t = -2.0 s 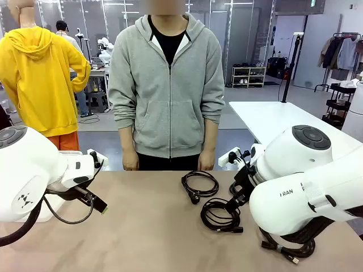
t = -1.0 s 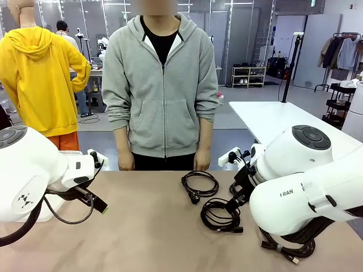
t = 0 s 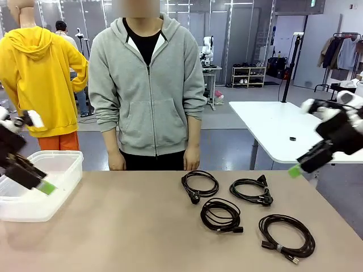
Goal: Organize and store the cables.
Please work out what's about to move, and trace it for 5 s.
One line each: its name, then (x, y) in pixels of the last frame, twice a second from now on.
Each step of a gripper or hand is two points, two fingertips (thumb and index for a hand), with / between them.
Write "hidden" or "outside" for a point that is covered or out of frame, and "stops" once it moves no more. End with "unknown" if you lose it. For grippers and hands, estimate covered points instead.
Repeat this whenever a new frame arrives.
black power cord: (200, 186) (200, 186) (200, 186) (200, 186) (202, 179) (212, 162) (229, 143) (245, 124) (259, 118) (261, 123) (258, 120)
hand on the left: (125, 169)/(122, 174) (130, 170)/(127, 175) (157, 169)/(153, 175) (200, 171)/(194, 177) (214, 163)/(208, 167) (219, 146)/(214, 149) (231, 127)/(227, 131) (242, 108)/(240, 113) (256, 114)/(254, 119) (260, 124)/(258, 130) (267, 119)/(264, 126)
hand on the right: (185, 168)/(189, 171) (188, 164)/(192, 167) (204, 163)/(207, 166) (224, 161)/(228, 164) (233, 160)/(236, 164) (237, 152)/(239, 157) (243, 138)/(244, 145) (250, 124)/(249, 133) (257, 117)/(260, 121) (258, 118)/(264, 120) (261, 114)/(266, 117)
robot's left gripper: (49, 191)/(42, 178) outside outside outside stops
robot's right gripper: (302, 164)/(294, 175) (355, 170)/(344, 179) outside outside outside outside outside outside/(358, 183) (318, 163)/(300, 165) (296, 163)/(274, 163) (288, 179)/(266, 178)

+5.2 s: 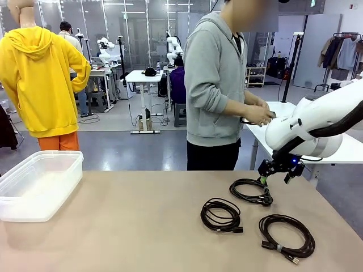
black power cord: (257, 117) (253, 115) (253, 116) (256, 113) (265, 109) hidden hidden hidden hidden hidden hidden
black power cord with angled plugs: (251, 191) (251, 191) (251, 191) (253, 191) (253, 187) (252, 171) (251, 164) (248, 167) (216, 181) (184, 195) (158, 207)
hand on the left: (273, 115)/(269, 121) (272, 106)/(272, 112) (276, 114)/(278, 121) (285, 129)/(288, 133) (281, 121)/(284, 124) (276, 107)/(278, 112) (272, 109)/(274, 114) (267, 116)/(268, 122) (270, 105)/(271, 110) (273, 93)/(275, 98) (274, 85)/(277, 89)
hand on the right: (264, 110)/(269, 113) (257, 103)/(263, 107) (257, 105)/(263, 107) (259, 103)/(265, 105) (264, 102)/(270, 103) (268, 100)/(274, 101) (266, 100)/(271, 103) (261, 104)/(266, 108) (265, 97)/(270, 100) (269, 90)/(273, 93) (270, 84)/(275, 86)
robot's right gripper: (286, 183)/(264, 182) (285, 188)/(263, 188) (273, 192)/(266, 192) (269, 192)/(269, 192) (272, 190)/(267, 189) (269, 166)/(264, 166) (270, 165)/(265, 165) (264, 167)/(260, 166) (220, 173)/(216, 173) (189, 191)/(185, 192) (174, 203)/(169, 204)

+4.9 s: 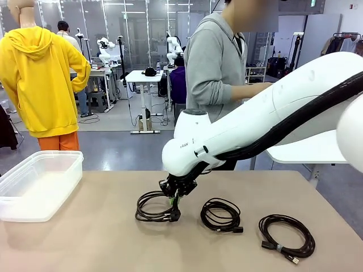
black power cord: hidden hidden hidden hidden (276, 97) (278, 102) (272, 107) (270, 110) stops
gray velcro cable tie: hidden hidden hidden hidden (271, 89) (271, 101) stops
hand on the left: (276, 84)/(278, 88) (269, 87)/(272, 91) (269, 90)/(272, 94) (269, 89)/(272, 94) (270, 87)/(271, 95) (269, 98)/(271, 104) (270, 100)/(271, 104) stops
hand on the right: (272, 84)/(276, 87) (264, 84)/(269, 86) (265, 87)/(271, 88) (267, 86)/(273, 87) (271, 85)/(275, 88) (275, 90)/(277, 93) (269, 92)/(272, 96) stops
robot's left gripper: outside outside outside outside outside outside outside outside (37, 170)/(23, 165) (116, 170)/(96, 162) (157, 179)/(133, 170)
robot's right gripper: (176, 202)/(171, 203) (180, 202)/(162, 203) (186, 190)/(166, 191) (229, 168)/(206, 171) (285, 165)/(268, 171) (332, 174)/(322, 182) (348, 166)/(339, 176) stops

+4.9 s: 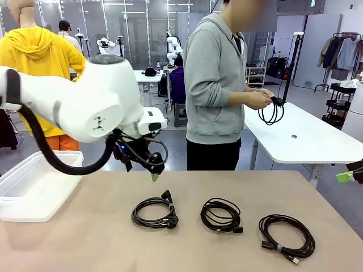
black power cord: (272, 109) (269, 110) (266, 109) (262, 107) (259, 106) (258, 106) (257, 106) (257, 106) (259, 105) (264, 103) (263, 105)
hand on the left: (269, 97)/(272, 101) (271, 97)/(272, 103) (271, 95)/(273, 100) (272, 92)/(274, 97) (272, 91)/(275, 95) (273, 91)/(275, 95) (274, 91)/(275, 95) (274, 92)/(276, 96) (274, 93)/(275, 97) (270, 92)/(269, 96) (269, 93)/(270, 97)
robot's left gripper: (154, 177)/(131, 168) (163, 179)/(138, 171) (163, 179)/(138, 172) (180, 188)/(156, 182) (185, 189)/(161, 186) (188, 197)/(164, 201) (188, 201)/(165, 207) (184, 200)/(161, 205) (177, 205)/(169, 207) (172, 207)/(171, 207) (175, 207)/(170, 207)

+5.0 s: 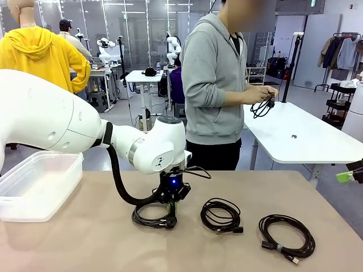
black power cord: (263, 105) (258, 107) (254, 110) (250, 112) (243, 113) (239, 123) (230, 133) (225, 141) (236, 155) (263, 188) (267, 196)
black power cord with angled plugs: (155, 212) (141, 191) (132, 183) (131, 182) (105, 168) (39, 162) (13, 158) (12, 158) (23, 169) (31, 177) (45, 189)
gray velcro cable tie: (271, 95) hidden hidden hidden hidden (234, 125) (224, 134) (220, 143) (235, 160) (271, 198) (272, 207)
hand on the left: (269, 93)/(270, 97) (268, 91)/(270, 96) (269, 96)/(271, 101) (264, 100)/(266, 106) (254, 107)/(254, 113) (231, 121)/(234, 130) (220, 130)/(222, 137) (218, 139)/(222, 148) (231, 156)/(235, 164) (216, 160)/(218, 167) (175, 164)/(174, 169)
hand on the right: (272, 90)/(277, 94) (270, 93)/(273, 99) (269, 95)/(272, 100) (266, 101)/(272, 105) (255, 105)/(258, 112) (243, 118)/(254, 119) (239, 128)/(245, 132) (230, 137)/(234, 142) (241, 149)/(246, 155) (264, 176)/(270, 177) (269, 187)/(280, 188)
robot's left gripper: (175, 207)/(170, 207) (167, 189)/(162, 189) (157, 178)/(151, 177) (157, 178)/(151, 177) (133, 167)/(128, 166) (70, 158)/(64, 156) (31, 152)/(26, 151) (39, 155)/(34, 154) (47, 168)/(43, 167) (56, 174)/(49, 173) (62, 172)/(39, 171)

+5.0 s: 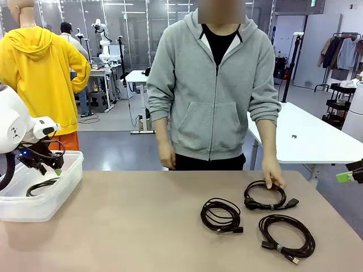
coiled black USB cable: (221, 216) (221, 216) (221, 216) (221, 216) (221, 216) (216, 199) (217, 172) (246, 120) (235, 115) (223, 111) (220, 108)
hand on the left: (175, 164)/(174, 169) (167, 169)/(164, 175) (178, 171)/(174, 177) (214, 160)/(215, 166) (208, 203)/(223, 210) (209, 192)/(223, 196) (230, 156)/(221, 159) (242, 104)/(239, 111) (233, 105)/(234, 113) (224, 107)/(230, 115) (223, 109)/(224, 114)
hand on the right: (269, 187)/(280, 188) (242, 161)/(246, 165) (233, 156)/(235, 160) (245, 162)/(248, 166) (246, 152)/(248, 155) (246, 151)/(247, 155) (252, 154)/(252, 158) (237, 121)/(228, 131) (230, 114)/(227, 123) (224, 108)/(227, 115) (225, 104)/(226, 110)
robot's left gripper: (62, 172)/(39, 171) (60, 171)/(37, 171) (61, 171)/(38, 171) (61, 171)/(38, 171) (61, 171)/(38, 171) (55, 170)/(33, 166) (32, 176)/(19, 165) (6, 194)/(6, 176) outside/(3, 179) stops
robot's right gripper: (346, 168)/(338, 178) (346, 168)/(338, 178) (346, 168)/(337, 178) (346, 168)/(337, 178) (346, 168)/(337, 178) (346, 168)/(337, 178) (346, 168)/(337, 178) (346, 168)/(338, 178) (346, 168)/(338, 178) (346, 168)/(338, 178) (337, 167)/(327, 178)

